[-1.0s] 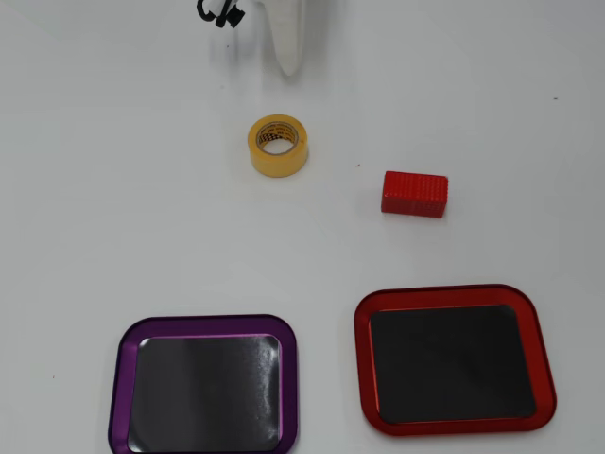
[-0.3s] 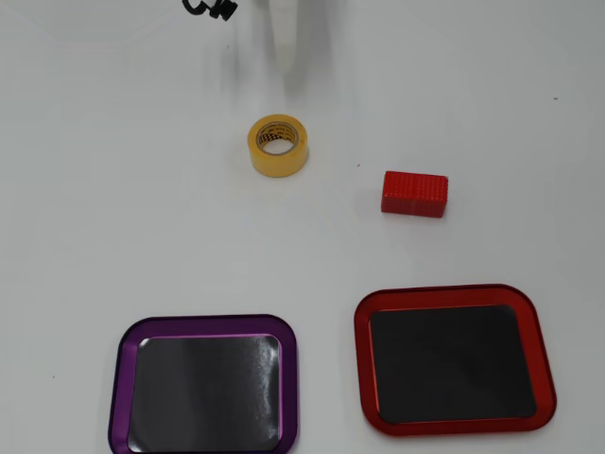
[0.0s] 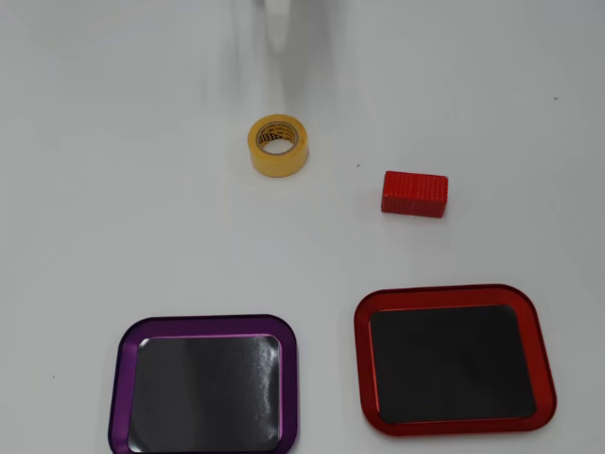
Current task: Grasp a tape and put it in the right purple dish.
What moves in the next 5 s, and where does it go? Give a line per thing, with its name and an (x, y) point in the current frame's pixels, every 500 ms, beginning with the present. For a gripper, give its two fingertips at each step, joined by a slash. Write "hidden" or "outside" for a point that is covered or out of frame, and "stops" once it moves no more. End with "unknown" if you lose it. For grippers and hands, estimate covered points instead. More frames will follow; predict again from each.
yellow tape roll: (278, 146) (278, 146) (278, 146) (279, 141) (269, 153) (249, 229) (222, 320) (223, 383) stops
white robot gripper: (278, 52)/(280, 47) (278, 112)/(282, 96) (280, 145)/(282, 121) (279, 131)/(280, 124) (268, 144)/(270, 138) (249, 217)/(251, 211) (223, 306)/(225, 298) (212, 320)/(219, 296) (203, 194)/(218, 169) (219, 73)/(236, 50) (248, 70)/(261, 51)

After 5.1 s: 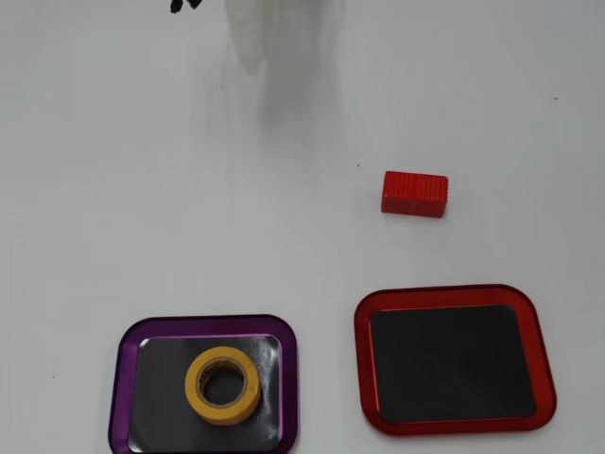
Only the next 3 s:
white robot gripper: (253, 76)/(266, 58) (269, 93)/(273, 89) (269, 91)/(275, 87) (272, 79)/(279, 77) stops

